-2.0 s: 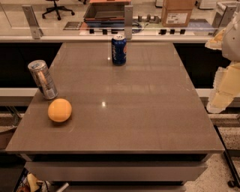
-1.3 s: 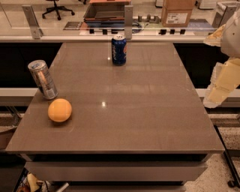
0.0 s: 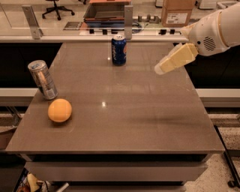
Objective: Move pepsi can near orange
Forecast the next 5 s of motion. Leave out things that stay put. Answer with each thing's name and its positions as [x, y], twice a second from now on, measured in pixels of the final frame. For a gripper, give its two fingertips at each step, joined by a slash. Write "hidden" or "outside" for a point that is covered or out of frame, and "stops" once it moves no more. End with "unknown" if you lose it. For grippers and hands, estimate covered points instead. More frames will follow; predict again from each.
robot gripper: [158, 71]/[182, 31] [149, 70]/[176, 33] [141, 69]/[169, 36] [132, 69]/[162, 38] [124, 68]/[152, 40] [115, 67]/[142, 42] [107, 66]/[131, 44] [107, 63]/[128, 42] [108, 60]/[127, 42] [108, 57]/[121, 42] [110, 54]/[114, 46]

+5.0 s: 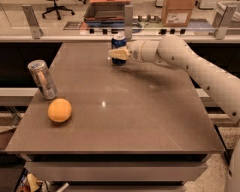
blue pepsi can: [119, 50] [118, 50] [117, 50] [116, 50] [115, 51] [106, 57] [94, 65] [85, 73] [84, 82] [86, 89] [86, 89]
robot gripper: [110, 54]/[114, 46] [110, 53]/[113, 47] [109, 53]/[113, 47] [108, 54]/[111, 47] [106, 56]/[110, 48] [98, 62]/[102, 54] [86, 71]/[90, 61] [75, 80]/[80, 68] [74, 90]/[80, 76] [75, 96]/[82, 81] [75, 97]/[82, 82]

